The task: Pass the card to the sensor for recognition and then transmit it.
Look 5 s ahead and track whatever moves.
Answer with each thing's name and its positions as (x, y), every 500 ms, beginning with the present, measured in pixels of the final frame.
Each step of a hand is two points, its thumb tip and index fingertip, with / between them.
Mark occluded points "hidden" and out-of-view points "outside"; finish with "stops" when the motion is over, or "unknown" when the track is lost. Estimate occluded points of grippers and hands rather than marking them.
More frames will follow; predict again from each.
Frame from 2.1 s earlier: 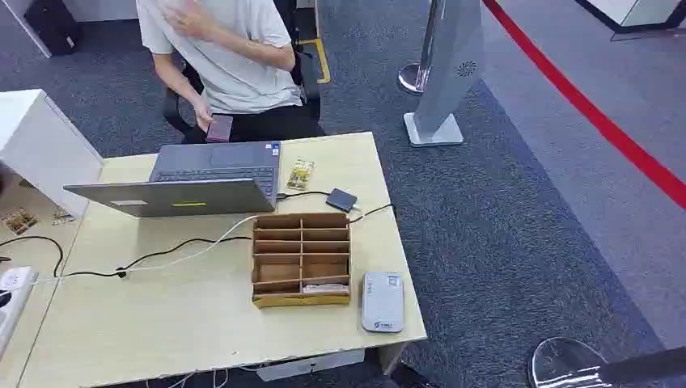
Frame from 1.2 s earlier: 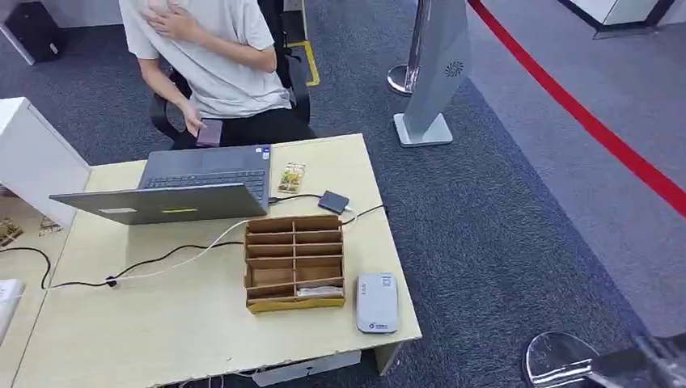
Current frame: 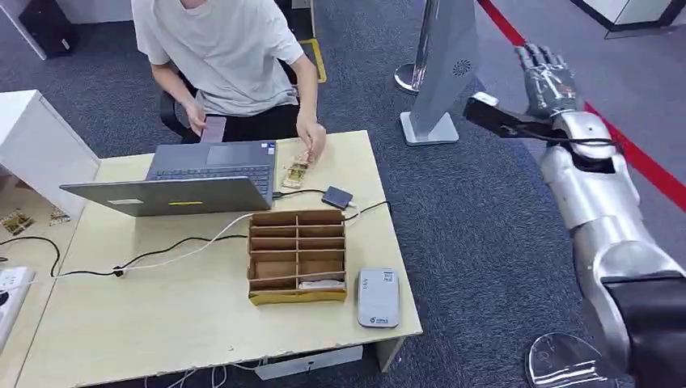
yellow card: (299, 167) (343, 146) (388, 125) (393, 119) (402, 134) (421, 220) (403, 273) (392, 302) (402, 221) (374, 106) (331, 116)
robot hand: (525, 99)/(519, 48) (467, 100)/(461, 55) (409, 102)/(404, 62) (403, 124)/(398, 99) (410, 141)/(405, 123) (430, 229)/(429, 214) (412, 282)/(408, 268) (401, 312)/(396, 298) (411, 231)/(408, 216) (382, 114)/(378, 95) (342, 121)/(331, 95)
human hand on the right: (305, 153)/(312, 162) (341, 136)/(350, 141) (377, 118)/(388, 121) (378, 119)/(391, 121) (334, 139)/(348, 145) (284, 160)/(302, 170) (288, 158)/(308, 166) (291, 156)/(311, 163) (302, 151)/(317, 160) (349, 117)/(343, 139) (339, 110)/(333, 124)

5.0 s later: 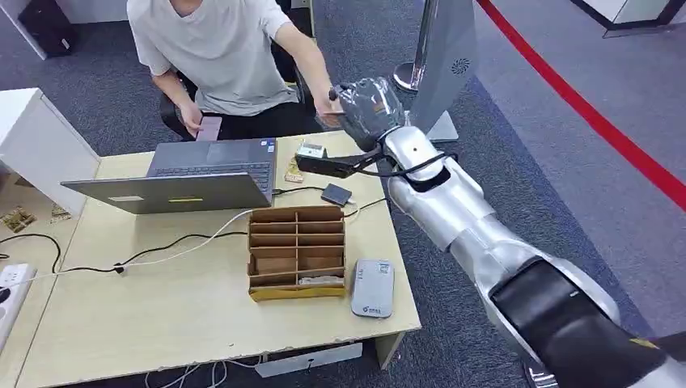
yellow card: (331, 116) (305, 160) (298, 169) (296, 168) (290, 175) (307, 230) (323, 286) stops
smartphone: (208, 130) (210, 129) (209, 129) (210, 129) (234, 135) hidden hidden hidden hidden hidden hidden
robot hand: (342, 121)/(331, 95) (352, 172)/(329, 119) (370, 139)/(360, 111) (374, 151)/(354, 111) (424, 238)/(396, 179) (417, 278)/(389, 225) (409, 317)/(383, 270) (381, 319)/(361, 269) (353, 320)/(339, 268) (336, 322)/(326, 268) (336, 326)/(326, 270)
human hand on the left: (202, 129)/(198, 137) (203, 127)/(200, 135) (203, 128)/(199, 136) (204, 126)/(200, 136) (223, 135)/(218, 141) (223, 137)/(217, 143) stops
human hand on the right: (339, 110)/(333, 124) (297, 151)/(307, 158) (287, 167)/(299, 177) (289, 164)/(299, 175) (277, 174)/(302, 184) (282, 168)/(298, 179) (287, 163)/(294, 174) (271, 191)/(280, 206) (255, 220)/(266, 239) (248, 234)/(260, 255) (254, 226)/(263, 245)

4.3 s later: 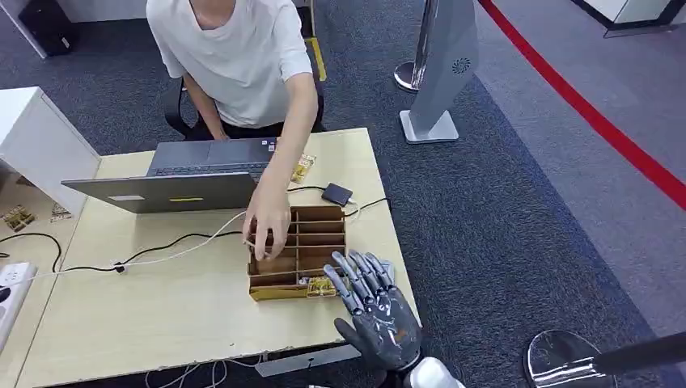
smartphone: hidden hidden hidden hidden hidden (238, 141) (233, 125) stops
robot hand: (337, 320)/(326, 267) (336, 325)/(326, 269) (336, 329)/(326, 272) (336, 333)/(326, 274) (331, 317)/(322, 259) (330, 300)/(324, 241) (328, 301)/(322, 243) (327, 301)/(320, 244) (328, 302)/(320, 244) (325, 302)/(317, 244) (318, 296)/(308, 239)
human hand on the left: (228, 140)/(222, 146) (228, 140)/(222, 146) (228, 140)/(221, 146) (227, 140)/(221, 146) (230, 138)/(223, 144) (226, 135)/(222, 141) (224, 125)/(223, 134) stops
human hand on the right: (245, 237)/(258, 258) (252, 229)/(262, 249) (258, 222)/(265, 240) (264, 214)/(269, 230) (264, 132)/(263, 141) (208, 5)/(202, 0) outside (263, 162)/(271, 175) (268, 182)/(279, 195) (272, 194)/(283, 206) (271, 192)/(283, 202)

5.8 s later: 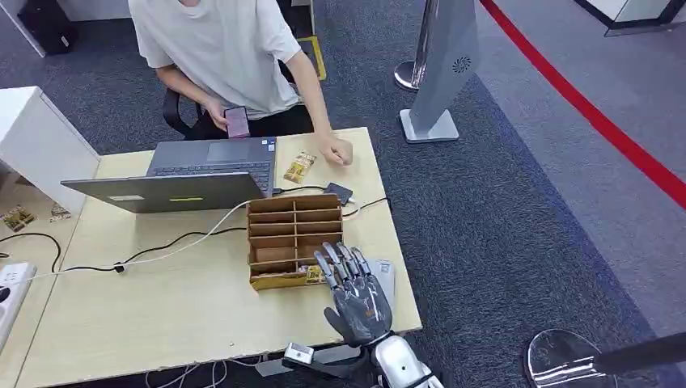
smartphone: (237, 122) (233, 123) (230, 124) (230, 124) (230, 124) (230, 124) (229, 124) (227, 121) (225, 119) (232, 106) (245, 82)
robot hand: (327, 309)/(316, 252) (336, 310)/(329, 253) (342, 311)/(338, 253) (334, 309)/(328, 252) (324, 309)/(315, 252) (314, 310)/(302, 253) (304, 311)/(289, 254) (311, 302)/(298, 245) (317, 293)/(306, 235) (321, 288)/(311, 230) (321, 289)/(311, 231)
human hand on the left: (227, 121)/(227, 131) (224, 122)/(223, 131) (222, 123)/(220, 132) (222, 123)/(220, 133) (222, 123)/(220, 133) (221, 123)/(219, 133) (220, 123)/(219, 133) (218, 120)/(216, 129) (216, 116)/(214, 125) (222, 102)/(220, 113) (218, 53)/(219, 64)
human hand on the right: (336, 161)/(345, 163) (334, 164)/(345, 168) (333, 166)/(344, 171) (332, 166)/(344, 171) (331, 165)/(343, 171) (331, 165)/(343, 171) (331, 165)/(343, 171) (321, 145)/(331, 153) (311, 125)/(320, 134) (286, 101)/(289, 111) (258, 78)/(249, 88)

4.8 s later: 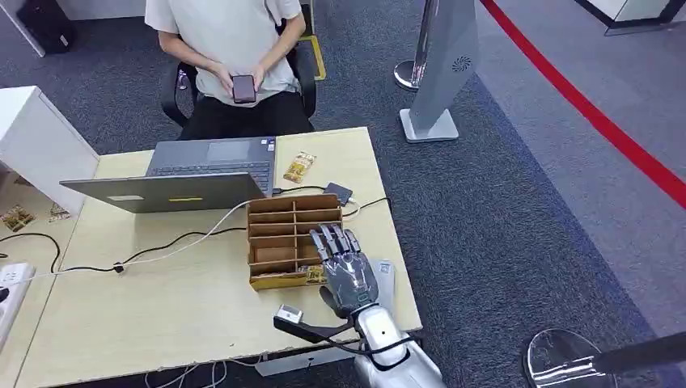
yellow card: (320, 273) (320, 273) (320, 273) (320, 273) (323, 258) (327, 232) (332, 206) (335, 178) (337, 150) (340, 122) (318, 152)
smartphone: (243, 89) (247, 72) (252, 75) (259, 81) (260, 90) (258, 101) (256, 112) (256, 117) (257, 117) stops
robot hand: (322, 288)/(312, 230) (319, 289)/(310, 233) (320, 290)/(311, 234) (320, 287)/(315, 254) (325, 268)/(320, 245) (332, 238)/(326, 218) (339, 208)/(332, 191) (345, 185)/(339, 157) (351, 167)/(348, 119) (357, 149)/(356, 81) (511, 187)/(524, 124)
human hand on the left: (233, 84)/(233, 96) (196, 6)/(198, 16) outside outside outside outside outside outside outside (328, 131)/(340, 139) (303, 151)/(320, 153)
human hand on the right: (256, 83)/(253, 93) (260, 71)/(243, 80) (264, 72)/(245, 79) (270, 76)/(252, 85) (269, 86)/(256, 93) (264, 98)/(259, 102) (258, 110)/(262, 112) (258, 113)/(264, 116) (260, 111)/(266, 116) stops

